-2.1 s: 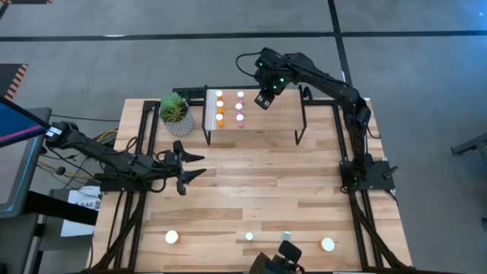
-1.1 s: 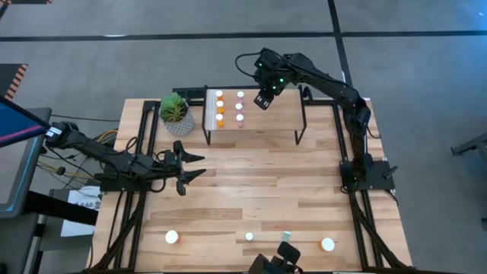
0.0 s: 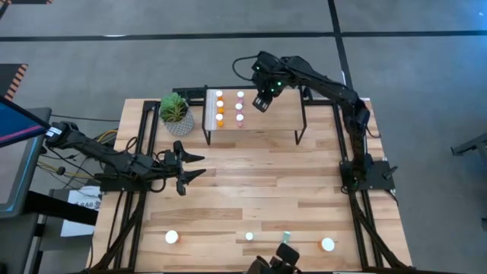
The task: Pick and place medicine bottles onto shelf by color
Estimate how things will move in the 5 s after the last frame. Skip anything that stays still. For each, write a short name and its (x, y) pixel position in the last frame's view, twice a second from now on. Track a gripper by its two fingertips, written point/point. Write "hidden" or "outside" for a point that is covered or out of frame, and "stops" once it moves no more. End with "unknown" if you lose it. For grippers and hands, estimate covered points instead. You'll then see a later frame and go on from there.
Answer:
robot's left gripper: (205, 159)/(206, 170) (205, 159)/(206, 170) (205, 159)/(206, 170) (205, 159)/(206, 170) (211, 165)/(210, 176) (231, 172)/(232, 185) (239, 168)/(241, 180) stops
robot's right gripper: (261, 100)/(265, 95) (262, 99)/(267, 94) (262, 106)/(266, 101) (266, 102)/(270, 97) (263, 134)/(266, 127) (256, 175)/(256, 166) (252, 183)/(252, 174) (252, 183)/(252, 174) (252, 183)/(252, 174) (250, 183)/(250, 174) (245, 176)/(246, 168)

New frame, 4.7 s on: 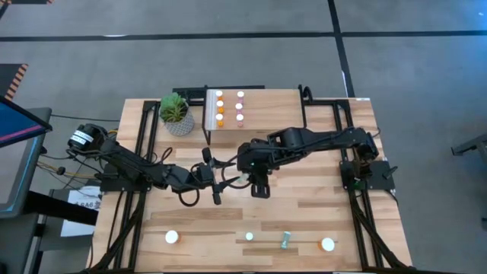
green bottle with white cap: (245, 177) (245, 172) (245, 168) (243, 171) (243, 166) hidden hidden hidden (265, 100) (267, 97) hidden
robot's left gripper: (236, 165)/(239, 177) (236, 165)/(239, 177) (236, 164)/(239, 176) (234, 160)/(238, 171) (234, 160)/(238, 171) (231, 157)/(235, 169) (210, 151)/(214, 163) (202, 148)/(205, 160) stops
robot's right gripper: (248, 181)/(248, 172) (243, 175)/(244, 166) (247, 173)/(248, 164) (246, 175)/(246, 166) (241, 172)/(242, 164) (245, 162)/(246, 153) (248, 124)/(250, 116) (252, 110)/(255, 104) (260, 105)/(263, 100) (264, 99)/(268, 93) (260, 95)/(264, 90)

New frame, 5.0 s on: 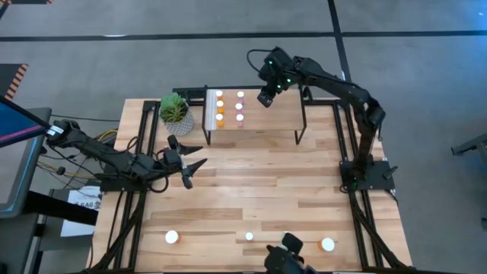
robot's right gripper: (260, 95)/(264, 90) (258, 96)/(262, 91) (256, 97)/(261, 90) (265, 98)/(271, 90) (261, 140)/(265, 128) (254, 223)/(253, 208) (248, 246)/(248, 231) (248, 247)/(248, 233) (250, 244)/(250, 230) stops

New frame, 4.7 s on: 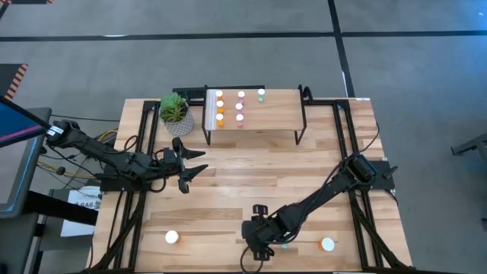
gray-green bottle with white cap: hidden hidden hidden hidden (260, 144) (263, 117) (264, 114) (266, 112) (264, 110) (261, 109) (261, 107)
robot's right gripper: (249, 242)/(250, 230) (249, 240)/(249, 231) (250, 237)/(250, 230) (251, 205)/(252, 198) (257, 141)/(259, 134) (262, 117)/(264, 111) (264, 112)/(267, 106) (266, 111)/(269, 106) (261, 114)/(263, 109) (261, 110)/(264, 105) (260, 108)/(263, 103)

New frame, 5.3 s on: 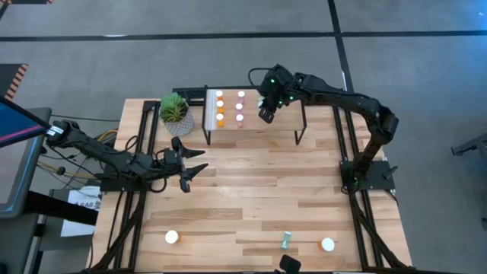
robot's left gripper: (206, 153)/(208, 164) (206, 153)/(208, 164) (206, 153)/(208, 164) (206, 153)/(208, 164) (206, 153)/(208, 164) (206, 154)/(208, 166) (207, 162)/(207, 174) (216, 187)/(214, 199) (217, 201)/(215, 213) stops
robot's right gripper: (259, 108)/(262, 102) (258, 107)/(261, 102) (257, 108)/(261, 102) (261, 111)/(266, 103) (269, 122)/(273, 114) (281, 182)/(285, 173) (282, 219)/(287, 210) (279, 226)/(286, 220) (280, 236)/(287, 231) (281, 243)/(289, 239) (282, 240)/(291, 238)

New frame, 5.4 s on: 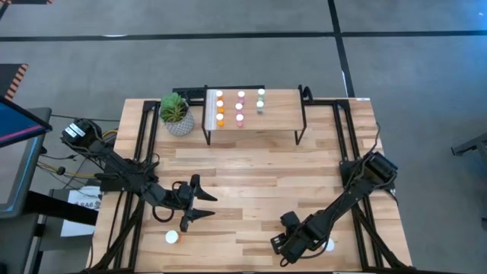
green bottle with white cap: hidden hidden (257, 212) (254, 153) (257, 133) (258, 121) stops
robot's left gripper: (217, 201)/(215, 213) (217, 201)/(215, 213) (217, 200)/(215, 212) (217, 198)/(216, 210) (217, 197)/(216, 209) (220, 190)/(219, 202) stops
robot's right gripper: (282, 244)/(291, 240) (286, 244)/(290, 241) (255, 216)/(259, 212) (250, 155)/(255, 150) (253, 129)/(257, 124) (252, 123)/(256, 119) (254, 120)/(258, 116) (255, 122)/(260, 117) (254, 123)/(262, 116) (264, 128)/(272, 121) (282, 180)/(287, 171)

